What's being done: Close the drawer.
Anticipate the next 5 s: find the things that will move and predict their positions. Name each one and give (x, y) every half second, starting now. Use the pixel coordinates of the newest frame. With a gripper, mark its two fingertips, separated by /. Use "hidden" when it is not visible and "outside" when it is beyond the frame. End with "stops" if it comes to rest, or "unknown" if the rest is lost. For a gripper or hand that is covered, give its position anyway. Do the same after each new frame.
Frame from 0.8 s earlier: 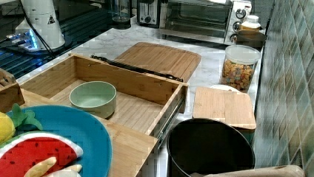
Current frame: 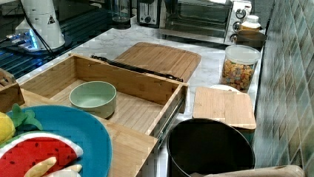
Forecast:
wooden drawer with black handle: (109, 96) (109, 96) (109, 96) (109, 96) (109, 96) (109, 96) (109, 96) (102, 102) (91, 112) (70, 132) (58, 144)
light green bowl: (93, 100) (93, 100) (93, 100) (93, 100) (93, 100) (93, 100) (93, 100) (86, 106) (73, 117) hidden hidden
black robot gripper: outside (160, 28)/(162, 25) (160, 34)/(162, 32) (159, 42)/(161, 41) (158, 50)/(160, 49) (149, 59)/(151, 58) (140, 67)/(141, 66) (131, 76)/(132, 75) (122, 85)/(124, 84) (107, 104)/(109, 102) (99, 115)/(101, 113)

